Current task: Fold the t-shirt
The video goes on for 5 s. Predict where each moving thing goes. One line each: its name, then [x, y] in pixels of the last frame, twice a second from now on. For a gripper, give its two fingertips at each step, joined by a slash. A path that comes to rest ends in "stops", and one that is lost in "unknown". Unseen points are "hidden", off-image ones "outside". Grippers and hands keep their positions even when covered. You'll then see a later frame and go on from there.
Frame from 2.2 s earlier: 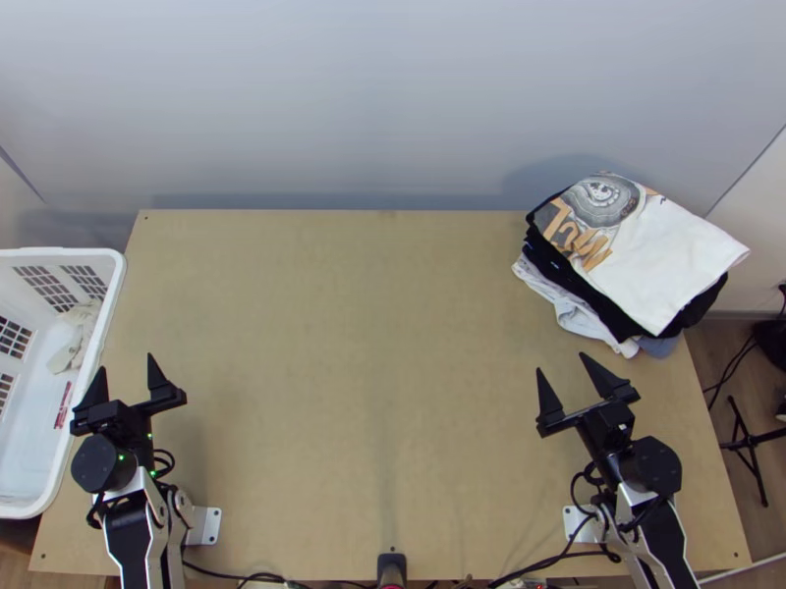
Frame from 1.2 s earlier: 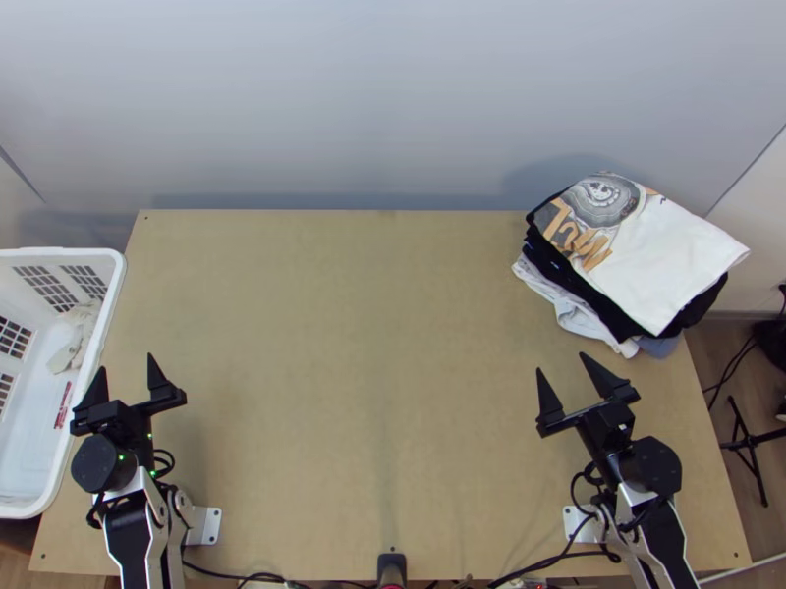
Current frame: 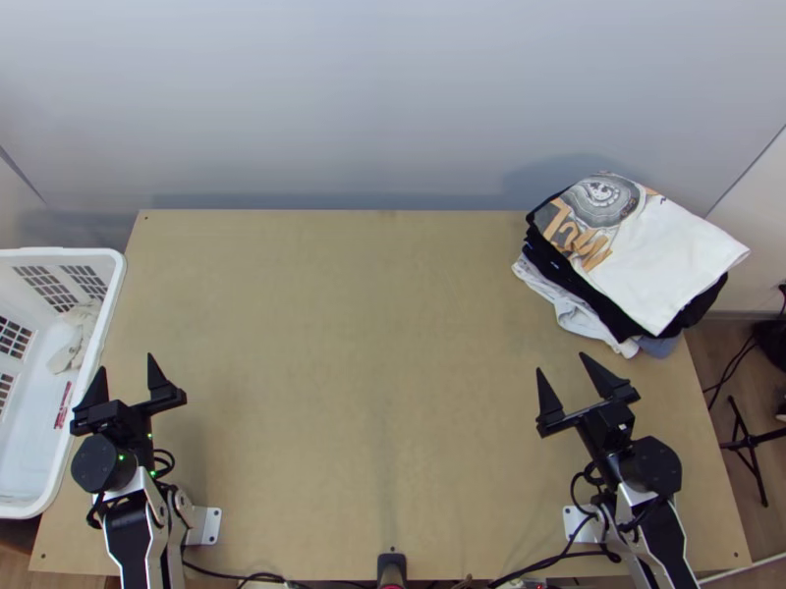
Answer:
cream t-shirt: [76, 337] [76, 337] [76, 337] [76, 337] [76, 337] [76, 337] [73, 338] [63, 340] [54, 342] [81, 339] [139, 334]
robot's left gripper: [114, 370]/[162, 358] [114, 370]/[162, 358] [125, 366]/[170, 355] [42, 349]/[98, 328] [5, 328]/[40, 295] [22, 360]/[45, 328] [53, 382]/[77, 355] [90, 407]/[107, 386] [59, 373]/[59, 373] outside [117, 197]/[117, 196]

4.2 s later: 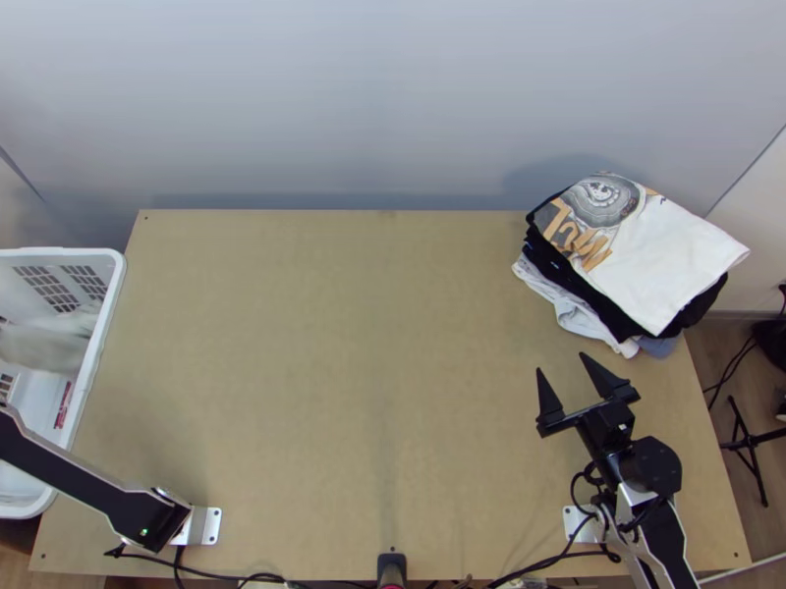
cream t-shirt: [49, 342] [108, 337] [167, 331] [233, 343] [280, 355] stops
robot's left gripper: outside outside [247, 249]/[247, 249] [401, 350]/[402, 350] [449, 335]/[487, 360] [344, 258]/[388, 271] [157, 275]/[205, 270] [101, 334]/[149, 320] [133, 329]/[179, 317] [155, 329]/[200, 319] [166, 331]/[210, 323]
robot's right gripper: [533, 370]/[579, 352] [533, 370]/[579, 352] [533, 370]/[579, 352] [533, 370]/[579, 352] [533, 370]/[579, 352] [533, 370]/[579, 352] [533, 370]/[579, 352] [526, 373]/[568, 357] [497, 366]/[537, 356] [439, 376]/[479, 383] [411, 412]/[440, 414]

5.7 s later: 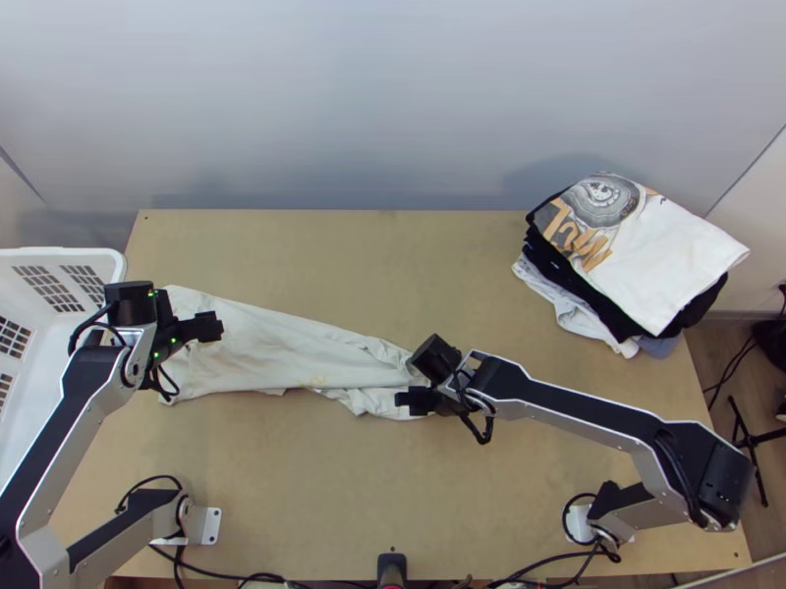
cream t-shirt: [280, 355] [280, 355] [281, 353] [282, 351] [282, 346] [280, 326] [287, 348] [283, 368] [281, 372] [281, 372] [289, 362]
robot's left gripper: [169, 326]/[213, 320] [171, 326]/[215, 320] [174, 339]/[218, 337] [174, 375]/[215, 381] [188, 329]/[188, 329] [180, 271]/[180, 271] [239, 381]/[239, 381] [256, 449]/[282, 471] [235, 326]/[270, 325] [194, 305]/[213, 304] [220, 300]/[220, 300]
robot's right gripper: [412, 407]/[433, 407] [416, 398]/[427, 398] [425, 398]/[426, 398] [432, 387]/[432, 387] [441, 366]/[441, 366] [454, 335]/[454, 335] [470, 346]/[471, 346] [477, 348]/[477, 348] [476, 347]/[476, 347] [473, 344]/[473, 344] [472, 330]/[472, 330]

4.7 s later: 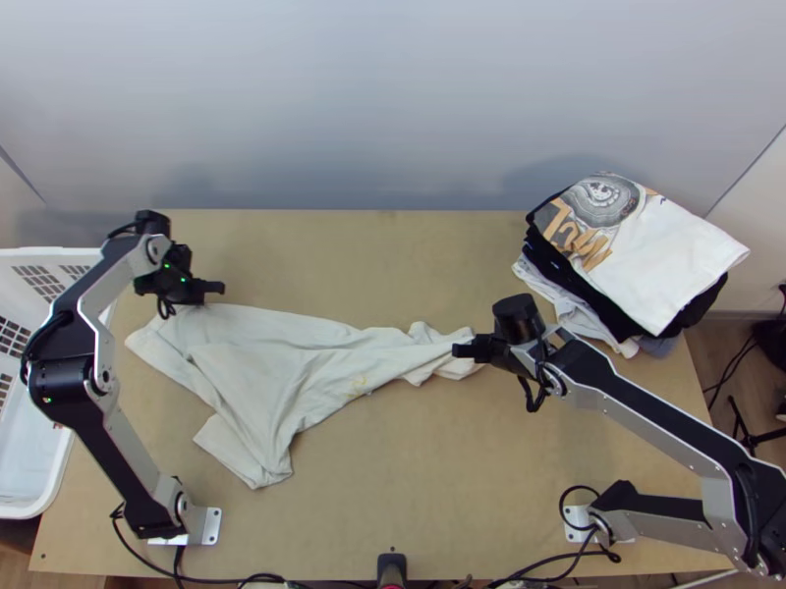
cream t-shirt: [281, 372] [293, 356] [302, 342] [311, 328] [319, 314] stops
robot's left gripper: [205, 308]/[209, 308] [214, 257]/[214, 257] [158, 174]/[158, 174] [228, 350]/[228, 350] [244, 362]/[270, 365] [213, 297]/[241, 290] [221, 292]/[235, 289] [228, 299]/[238, 296] [231, 283]/[231, 283] [216, 289]/[236, 282] [218, 305]/[242, 298]
robot's right gripper: [472, 343]/[472, 343] [475, 300]/[475, 300] [496, 225]/[496, 225] [474, 328]/[475, 328] [471, 339]/[472, 339] [472, 340]/[472, 340] [471, 337]/[471, 337] [471, 335]/[471, 335] [482, 323]/[482, 323] [497, 315]/[497, 315] [496, 315]/[496, 315]

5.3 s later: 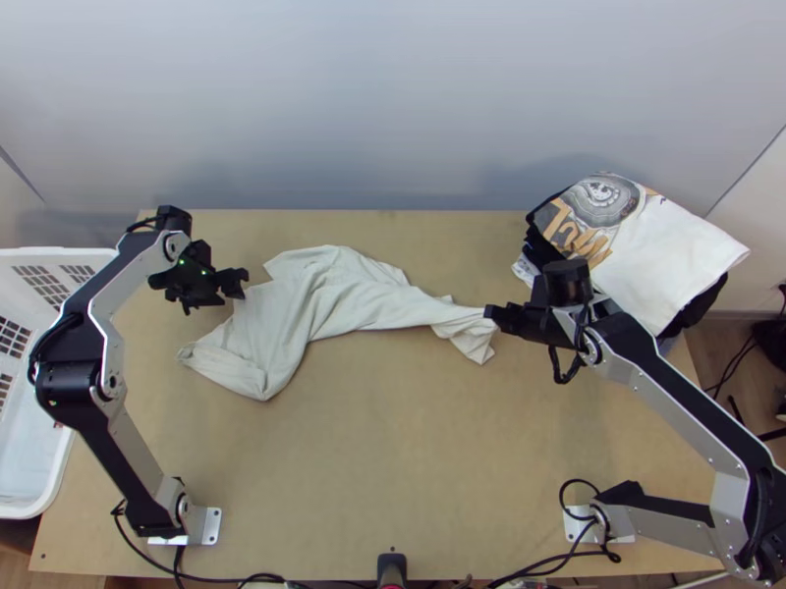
cream t-shirt: [322, 313] [322, 312] [319, 255] [340, 219] [359, 217] [366, 341] [355, 408] [353, 394] [355, 355] [354, 346] [354, 339]
robot's left gripper: [223, 304]/[244, 298] [237, 285]/[237, 285] [171, 188]/[171, 188] [99, 96]/[99, 96] [18, 94]/[18, 94] [44, 152]/[44, 152] [183, 282]/[183, 282] [202, 264]/[202, 264] [201, 243]/[201, 243] [208, 233]/[216, 228] [181, 222]/[212, 205]
robot's right gripper: [493, 317]/[493, 317] [491, 313]/[491, 313] [547, 234]/[547, 234] [585, 70]/[585, 70] [650, 116]/[650, 116] [652, 170]/[652, 170] [479, 283]/[479, 283] [479, 266]/[479, 266] [493, 223]/[493, 223] [489, 199]/[500, 202] [511, 214]/[540, 235]

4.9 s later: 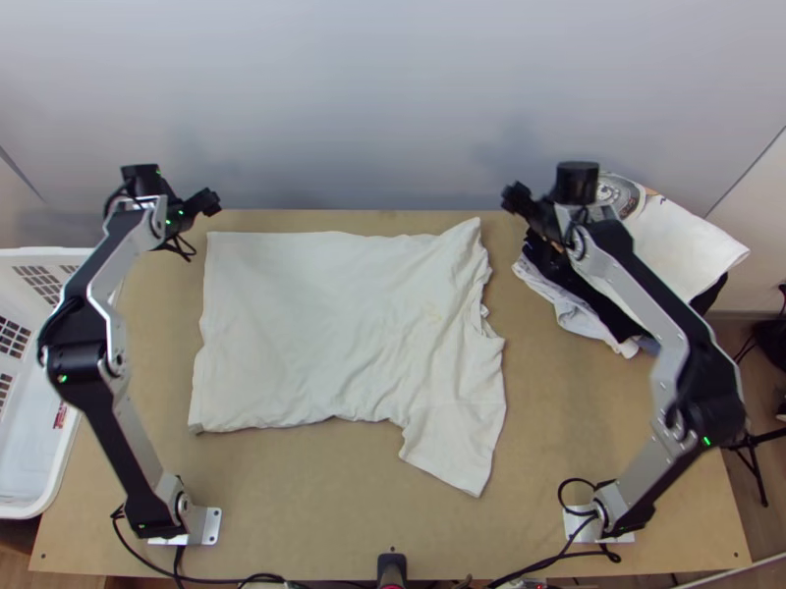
robot's left gripper: [186, 220]/[215, 203] [176, 260]/[211, 242] [179, 283]/[215, 265] [178, 291]/[214, 273] [174, 297]/[212, 279] [163, 315]/[206, 311] [158, 366]/[196, 368] [169, 410]/[199, 414] [184, 425]/[206, 428] [202, 427]/[206, 428] [196, 420]/[196, 420]
robot's right gripper: [505, 195]/[533, 213] [501, 346]/[536, 365] [500, 402]/[521, 408] [497, 402]/[515, 406] [500, 406]/[511, 408] [495, 407]/[507, 409] [498, 403]/[498, 403] [498, 401]/[498, 401] stops

